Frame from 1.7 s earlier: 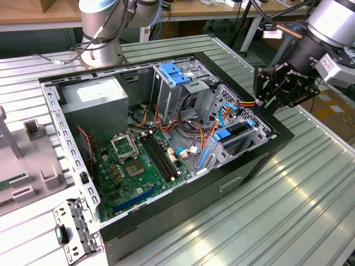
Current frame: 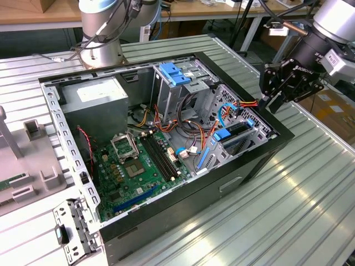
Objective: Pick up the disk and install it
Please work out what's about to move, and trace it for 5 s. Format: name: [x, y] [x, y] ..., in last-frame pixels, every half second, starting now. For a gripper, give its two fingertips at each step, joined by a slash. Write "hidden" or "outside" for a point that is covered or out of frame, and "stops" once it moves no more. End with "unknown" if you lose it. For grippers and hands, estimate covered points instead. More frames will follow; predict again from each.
gripper: [262, 106]/[272, 109] [261, 103]/[271, 106] [260, 101]/[270, 104] [258, 99]/[268, 102] [256, 99]/[266, 102] [256, 100]/[266, 103] [255, 101]/[265, 104] [255, 102]/[265, 104] [258, 103]/[262, 103] stops

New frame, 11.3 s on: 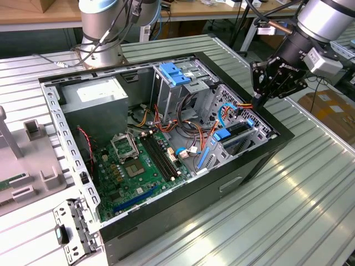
black SATA power connector with coloured wires: [255, 106] [254, 107] [254, 107] [253, 108] [252, 108] [251, 109] [251, 109] [250, 110] stops
gripper: [255, 104]/[258, 104] [254, 104]/[258, 105] [254, 104]/[257, 105] [253, 105]/[257, 106] [253, 105]/[256, 106] [252, 106]/[255, 107] [251, 106]/[254, 107] [250, 107]/[253, 108] [249, 108]/[253, 108] stops

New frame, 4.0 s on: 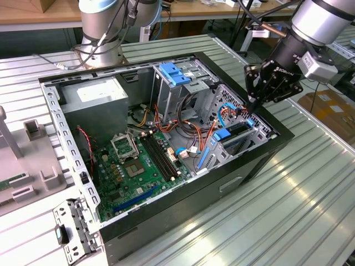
black SATA power connector with coloured wires: [250, 110] [249, 111] [248, 112] [247, 112] [247, 113] [246, 114] [245, 115] [244, 116] stops
gripper: [249, 108]/[253, 108] [249, 108]/[252, 109] [248, 109]/[251, 110] [248, 110]/[251, 111] [247, 111]/[250, 111] [246, 111]/[250, 112] [246, 112]/[249, 113] [245, 113]/[248, 113] [244, 113]/[247, 114] stops

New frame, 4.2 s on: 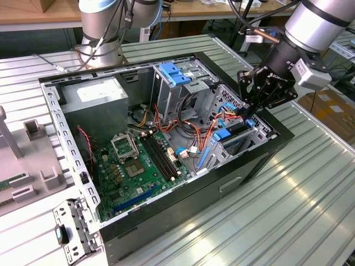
black SATA power connector with coloured wires: [243, 117] [243, 117] [242, 118] [242, 118] [241, 119] [240, 119] [239, 120] [238, 121] stops
gripper: [244, 113]/[247, 114] [243, 114]/[246, 115] [242, 115]/[245, 116] [241, 115]/[245, 116] [241, 116]/[244, 117] [239, 117]/[243, 118] [238, 117]/[242, 118] [238, 118]/[241, 119] [237, 119]/[240, 119] stops

